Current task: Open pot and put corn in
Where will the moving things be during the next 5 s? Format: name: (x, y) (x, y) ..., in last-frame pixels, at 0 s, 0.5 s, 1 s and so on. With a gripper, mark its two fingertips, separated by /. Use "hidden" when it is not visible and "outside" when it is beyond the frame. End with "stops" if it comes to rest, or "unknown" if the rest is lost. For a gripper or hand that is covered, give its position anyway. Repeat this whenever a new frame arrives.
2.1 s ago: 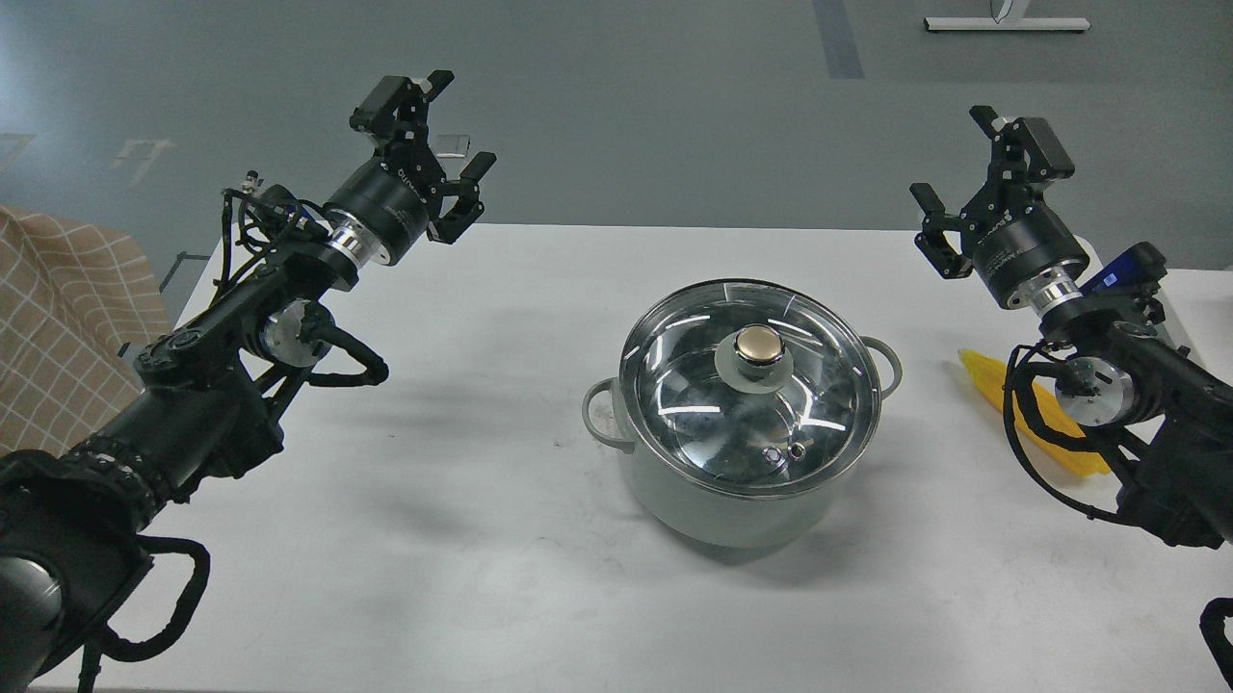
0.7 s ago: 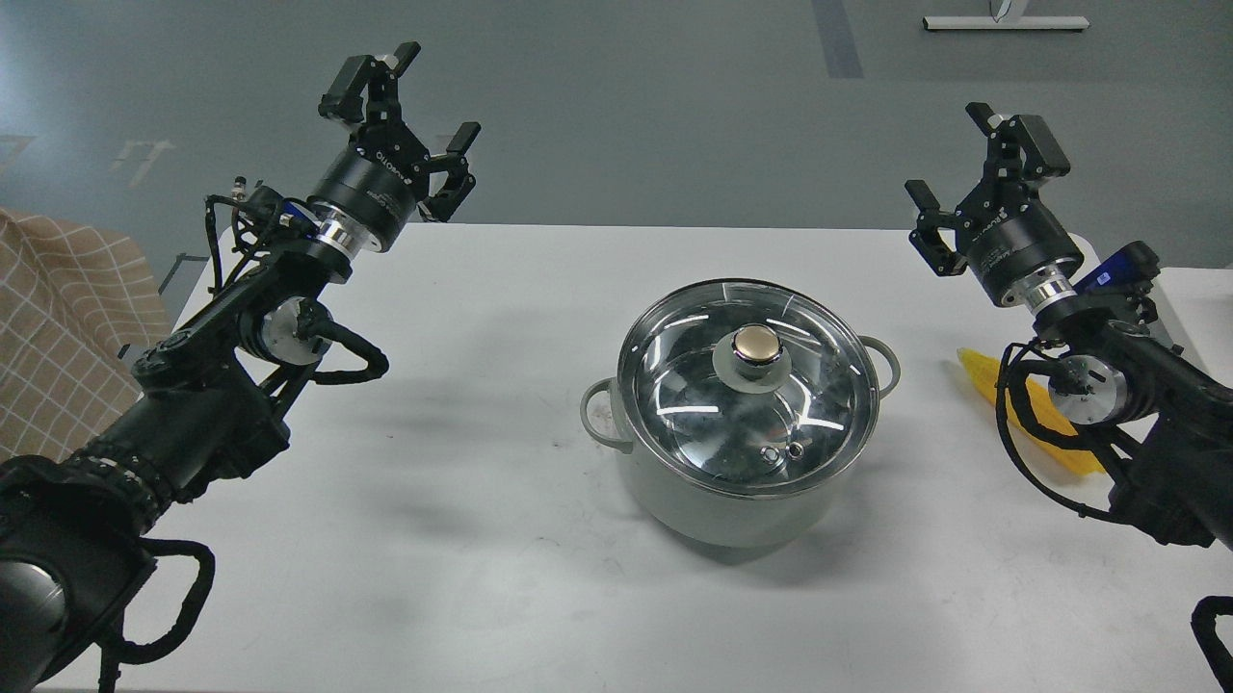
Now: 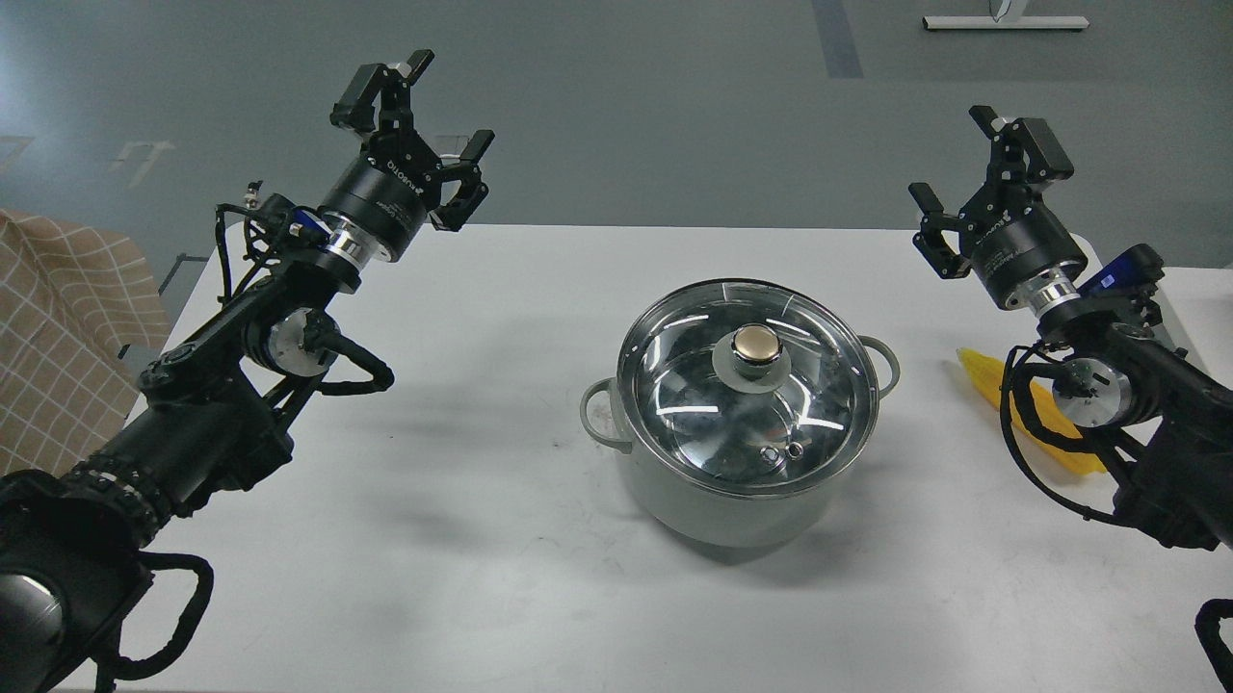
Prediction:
glass pot lid: (747, 387) (747, 387) (747, 387) (747, 387) (753, 377) (761, 364) (686, 331) (428, 337) (365, 373) (351, 404) (357, 422)
robot's left gripper: (419, 55)/(477, 128) outside (795, 215)/(742, 154) (782, 348)/(745, 268) (781, 373)/(747, 311) (760, 336)/(760, 336) (701, 237)/(701, 237) (430, 293)/(430, 293) (363, 340)/(363, 340) (343, 372)/(343, 372) (351, 399)/(343, 392)
robot's right gripper: (977, 111)/(917, 181) (1003, 105)/(942, 177) (1007, 113)/(946, 184) (1001, 125)/(942, 195) (997, 128)/(938, 197) (996, 131)/(938, 200) (997, 134)/(939, 203) (998, 137)/(940, 206) (991, 152)/(935, 219) (987, 158)/(932, 225) (987, 161)/(932, 228)

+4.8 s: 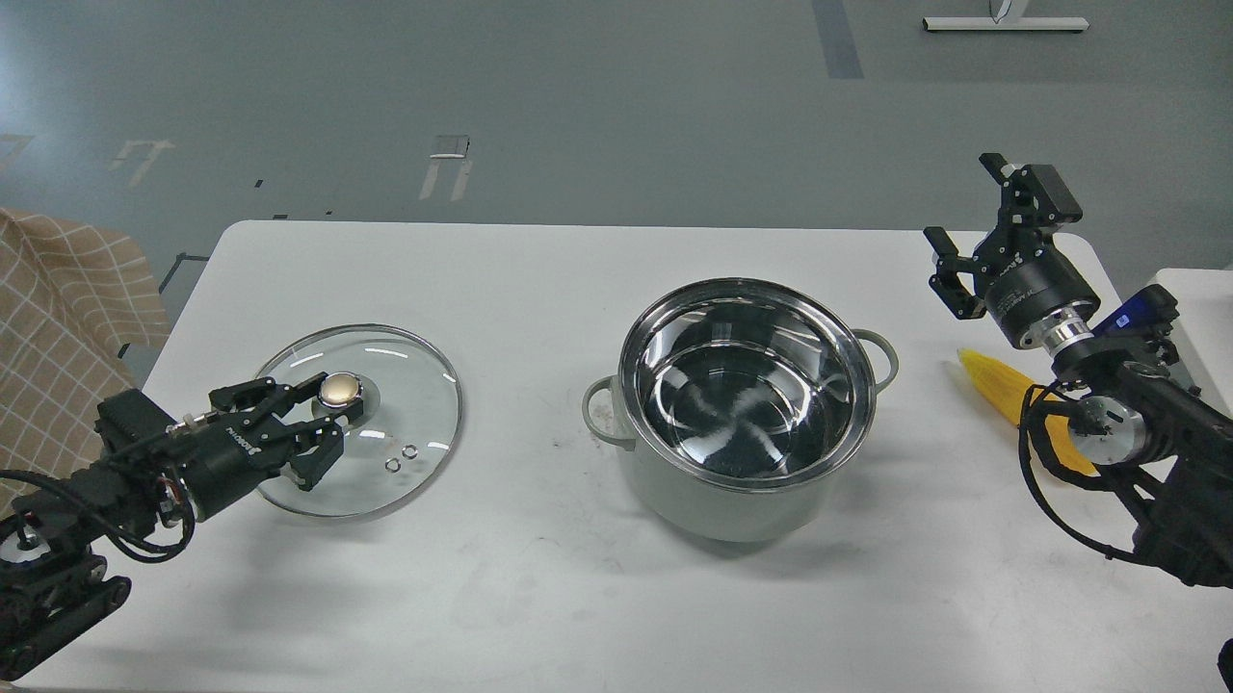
yellow corn cob: (1035, 412) (1035, 412) (1035, 412) (1035, 412) (1035, 412) (1035, 412) (1035, 412) (1035, 412) (1035, 412) (1035, 412) (1038, 381)
robot's left gripper: (347, 391)/(346, 390) (361, 411)/(329, 389) (369, 409)/(315, 371) (364, 407)/(321, 377) (352, 399)/(337, 389) (366, 412)/(317, 377) (340, 141)/(289, 134) outside/(387, 2) outside/(429, 13) outside/(441, 8) outside/(444, 7)
robot's right gripper: (987, 158)/(931, 225) (987, 163)/(932, 230) (987, 168)/(932, 234) (987, 168)/(932, 234) (985, 167)/(930, 234) (983, 171)/(928, 237) (999, 156)/(951, 226) (1070, 172)/(1105, 215) (1077, 361)/(1152, 348) (999, 399)/(1058, 376) (1023, 401)/(1030, 398)

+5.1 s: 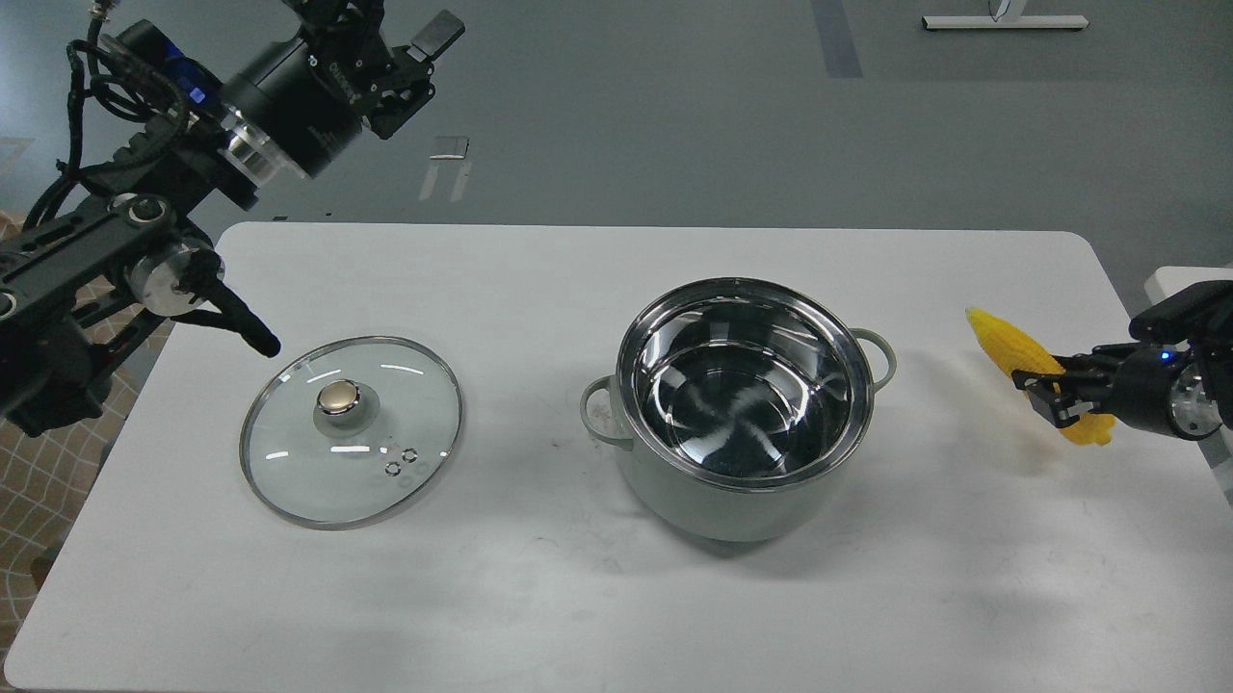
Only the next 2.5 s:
yellow corn cob: (1038, 375) (954, 178) (831, 287) (751, 359) (746, 395) (744, 410)
robot's left gripper: outside/(444, 9) outside/(447, 10) outside/(443, 5) outside/(446, 17) outside/(443, 15) outside/(468, 60)
robot's right gripper: (1025, 381)/(1032, 378) (936, 178)/(945, 170) (771, 323)/(779, 307) (736, 377)/(767, 320) (702, 213)/(758, 172) outside/(887, 40)

